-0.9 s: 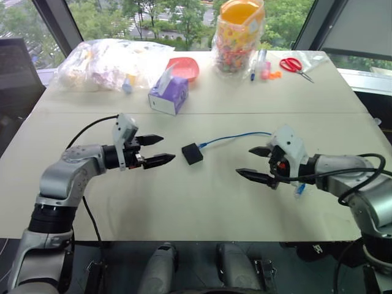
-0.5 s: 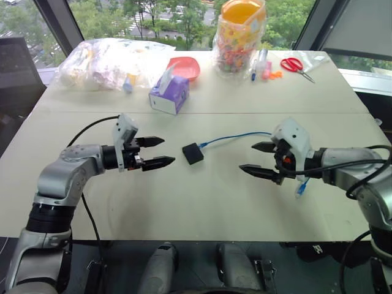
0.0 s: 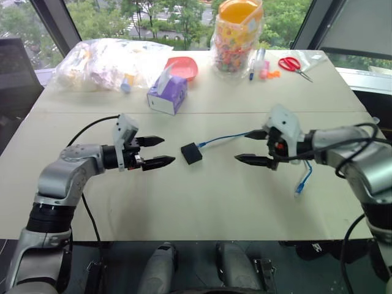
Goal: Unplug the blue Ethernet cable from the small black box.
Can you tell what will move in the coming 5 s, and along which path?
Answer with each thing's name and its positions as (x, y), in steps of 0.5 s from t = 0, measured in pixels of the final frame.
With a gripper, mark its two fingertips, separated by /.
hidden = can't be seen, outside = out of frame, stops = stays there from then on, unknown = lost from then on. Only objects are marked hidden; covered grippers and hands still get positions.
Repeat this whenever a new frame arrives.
small black box: (192, 154) (192, 154) (191, 145) (190, 135) (186, 123) (183, 127) (178, 138) (175, 142) (176, 143) stops
blue Ethernet cable: (271, 135) (271, 135) (271, 134) (271, 133) (271, 129) (269, 130) (267, 138) (265, 143) stops
left gripper: (165, 140)/(176, 159) (164, 139)/(175, 159) (166, 135)/(177, 153) (168, 131)/(180, 148) (172, 122)/(183, 137) (184, 125)/(186, 131) (180, 136)/(181, 142) (178, 140)/(179, 147) (179, 142)/(179, 148) stops
right gripper: (244, 135)/(234, 157) (216, 137)/(209, 151) (210, 130)/(206, 141) (204, 124)/(203, 132) (198, 113)/(200, 119) (195, 115)/(196, 123) (194, 129)/(192, 144) (198, 129)/(189, 144) (192, 135)/(185, 148) (192, 140)/(188, 146) (191, 142)/(187, 148)

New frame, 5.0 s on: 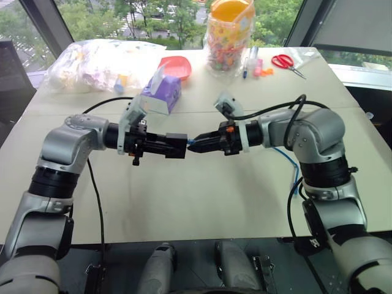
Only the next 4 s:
small black box: (176, 146) (173, 151) (173, 151) (174, 150) (174, 151) (168, 156) (176, 148) (191, 143) (189, 143)
blue Ethernet cable: (266, 145) (264, 146) (264, 146) (264, 146) (265, 148) (280, 148) (306, 145) stops
left gripper: (179, 144)/(179, 151) (176, 150)/(176, 157) (176, 149)/(176, 156) (177, 149)/(177, 156) (177, 149)/(177, 156) (172, 155)/(171, 162) (180, 147)/(181, 153) (192, 140)/(196, 146) (183, 139)/(194, 156)
right gripper: (191, 142)/(187, 148) (188, 145)/(186, 149) (189, 145)/(187, 149) (189, 144)/(185, 153) (188, 145)/(185, 152) (204, 150)/(201, 154) (230, 130)/(228, 134) (235, 127)/(233, 130) (241, 149)/(224, 162)

